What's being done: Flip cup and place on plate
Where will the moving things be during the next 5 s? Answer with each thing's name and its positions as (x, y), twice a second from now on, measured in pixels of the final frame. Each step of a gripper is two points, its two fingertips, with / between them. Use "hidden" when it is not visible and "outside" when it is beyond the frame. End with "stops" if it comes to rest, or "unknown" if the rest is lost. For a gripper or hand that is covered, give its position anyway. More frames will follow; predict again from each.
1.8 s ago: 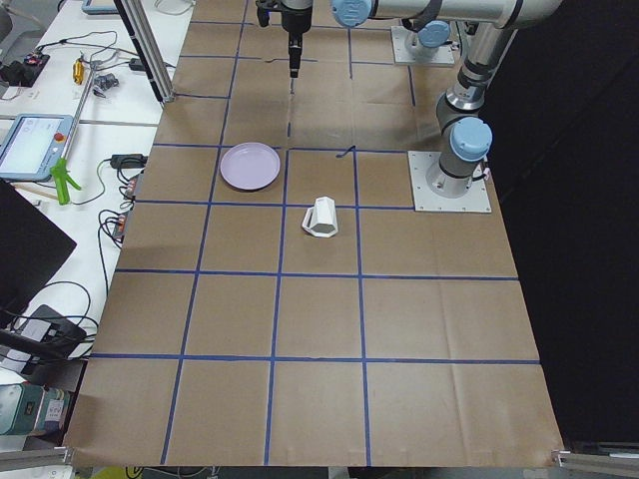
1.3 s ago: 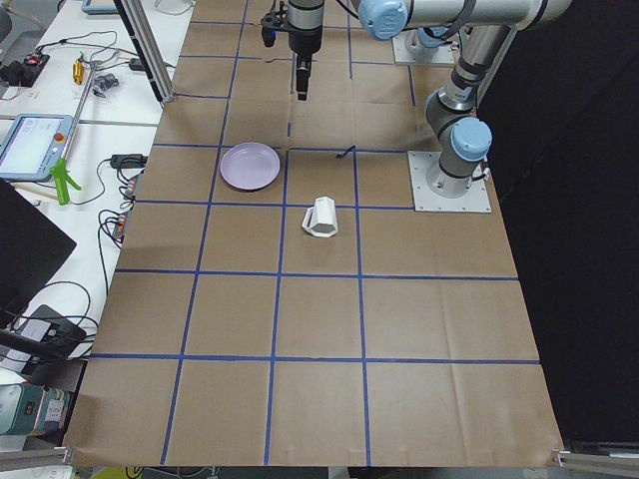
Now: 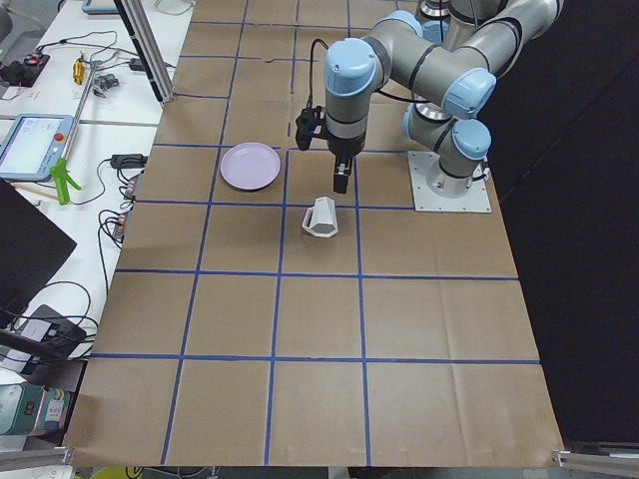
white faceted cup: (321, 218) (321, 218) (321, 218) (321, 218) (321, 218) (321, 218) (318, 212) (314, 206) (298, 190) (279, 172) (262, 156)
black robot gripper: (339, 193)/(339, 174) (329, 232)/(330, 211) (323, 246)/(324, 224) (322, 240)/(323, 221) (322, 234)/(324, 214) (325, 225)/(329, 205) (322, 219)/(326, 200) (318, 213)/(323, 194) (300, 195)/(305, 179) (279, 173)/(283, 161) (261, 154)/(265, 144)

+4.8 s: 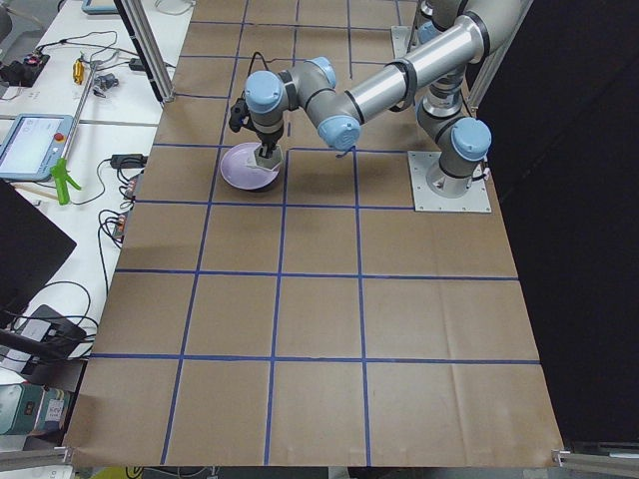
white faceted cup: (267, 160) (254, 149) (252, 152) stops
black robot gripper: (265, 159)/(269, 149) (254, 144)/(257, 136) (252, 146)/(255, 138) (251, 150)/(254, 142) (250, 152)/(255, 142) (249, 154)/(257, 141) (260, 133)/(264, 121) (271, 113)/(271, 101) (281, 94)/(279, 83) (289, 87)/(287, 76) (296, 80)/(295, 69)

